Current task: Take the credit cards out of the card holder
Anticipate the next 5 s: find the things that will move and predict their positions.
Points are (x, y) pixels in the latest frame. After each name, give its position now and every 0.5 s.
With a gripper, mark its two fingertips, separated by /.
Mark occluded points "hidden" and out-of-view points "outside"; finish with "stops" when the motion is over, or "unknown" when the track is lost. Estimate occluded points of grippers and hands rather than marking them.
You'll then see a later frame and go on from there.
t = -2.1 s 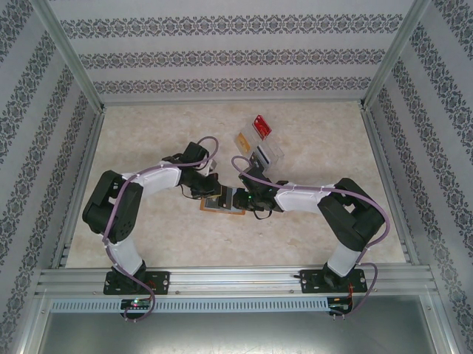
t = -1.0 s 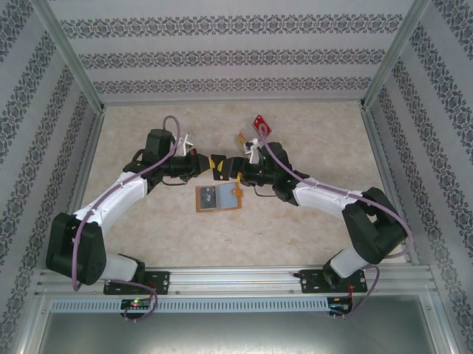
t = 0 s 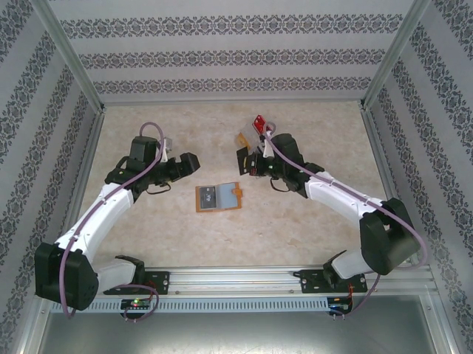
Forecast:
black credit card: (243, 161) (253, 156) (256, 160) (257, 161) hidden (257, 161) stops
robot's left gripper: (179, 173)/(198, 164) (164, 178)/(188, 172) (165, 179)/(189, 173) (165, 179)/(189, 173) (166, 181)/(190, 174) (172, 191)/(194, 182) (188, 195)/(200, 188) (199, 196)/(202, 194) stops
robot's right gripper: (246, 162)/(246, 162) (256, 155)/(256, 155) (257, 159)/(257, 159) (257, 158)/(263, 157) (233, 168)/(244, 166) (216, 190)/(222, 191) (216, 192)/(220, 194) (215, 194)/(219, 196) (215, 195)/(218, 196) (216, 196)/(217, 196) (219, 197)/(219, 197)

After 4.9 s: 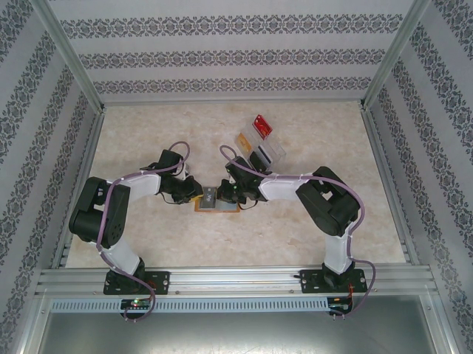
black VIP credit card: (208, 198) (208, 197) (207, 197) (207, 197) (207, 197) (209, 196) (212, 195) (213, 195) (213, 195) (217, 193) (231, 182)

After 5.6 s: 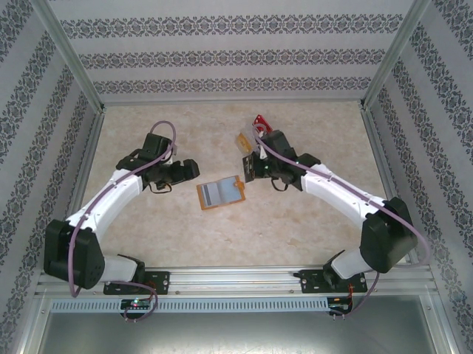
black VIP credit card: (248, 168) (252, 164) (255, 159) (256, 162) (256, 162) hidden (256, 162) stops
robot's left gripper: (174, 180)/(196, 173) (154, 178)/(180, 172) (153, 180)/(180, 175) (154, 181)/(180, 175) (154, 181)/(180, 175) (149, 185)/(175, 178) (153, 190)/(178, 180) (170, 192)/(190, 181) (192, 193)/(200, 187) (202, 196)/(207, 192) (203, 196)/(207, 192)
robot's right gripper: (252, 167)/(252, 167) (254, 156)/(254, 156) (257, 154)/(257, 154) (259, 156)/(259, 156) (254, 156)/(264, 153) (220, 190)/(233, 186) (216, 196)/(225, 193) stops

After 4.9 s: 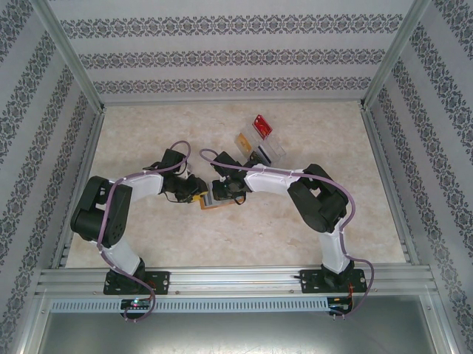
robot's left gripper: (202, 196)/(208, 192) (203, 194)/(207, 192) (203, 195)/(208, 191) (205, 193)/(208, 191) (204, 193)/(209, 191) (204, 193)/(210, 190) (205, 193)/(211, 191) (207, 192)/(208, 192) (205, 186)/(206, 186) (214, 190)/(224, 186) (202, 190)/(212, 184)
robot's right gripper: (218, 195)/(223, 195) (219, 195)/(223, 195) (219, 195)/(223, 195) (220, 195)/(223, 195) (220, 195)/(223, 195) (220, 195)/(223, 195) (220, 195)/(223, 195) (221, 194)/(225, 195) (229, 186)/(240, 188) (233, 185)/(244, 186) (232, 187)/(239, 188)

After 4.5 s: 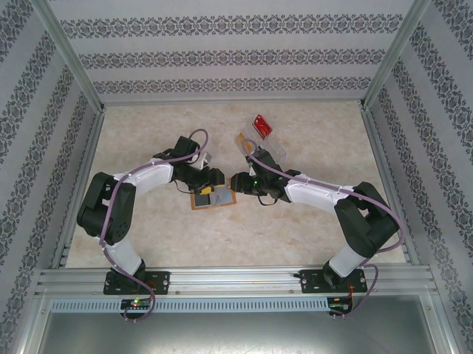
white credit card: (217, 194) (218, 193) (219, 193) (219, 193) (219, 193) (215, 193) (210, 192) (207, 188) (211, 176) (214, 172) (217, 170)
robot's left gripper: (214, 190)/(225, 185) (202, 190)/(212, 185) (207, 191)/(212, 188) (208, 194)/(213, 190) (210, 193)/(214, 190) (211, 192)/(216, 190) (211, 192)/(211, 192) (198, 187)/(198, 187) (205, 178)/(205, 178) (208, 167)/(208, 167) (207, 167)/(207, 167)
robot's right gripper: (233, 184)/(244, 186) (232, 187)/(238, 188) (224, 191)/(229, 191) (226, 193)/(230, 193) (227, 193)/(229, 193) (226, 193)/(229, 193) (227, 193)/(230, 193) (227, 191)/(236, 192) (217, 175)/(230, 182) (215, 165)/(220, 171) (217, 162)/(218, 164)

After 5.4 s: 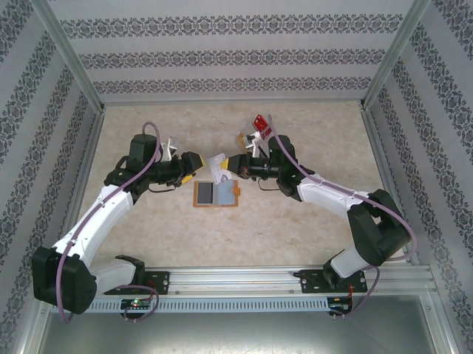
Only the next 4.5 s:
white credit card: (220, 169) (247, 159) (265, 153) (265, 153) (264, 155) hidden (264, 155) stops
robot's left gripper: (196, 173)/(205, 165) (162, 175)/(185, 164) (155, 175)/(179, 167) (153, 174)/(176, 166) (154, 175)/(177, 166) (153, 175)/(176, 166) (156, 186)/(178, 175) (159, 186)/(180, 175) (165, 189)/(184, 177) (185, 193)/(197, 185)
robot's right gripper: (223, 165)/(223, 165) (259, 148)/(259, 148) (261, 150)/(261, 150) (263, 148)/(263, 148) (262, 151)/(268, 149) (252, 154)/(265, 152) (221, 187)/(230, 187) (203, 190)/(212, 191) (206, 195)/(215, 196) (216, 192)/(223, 194)

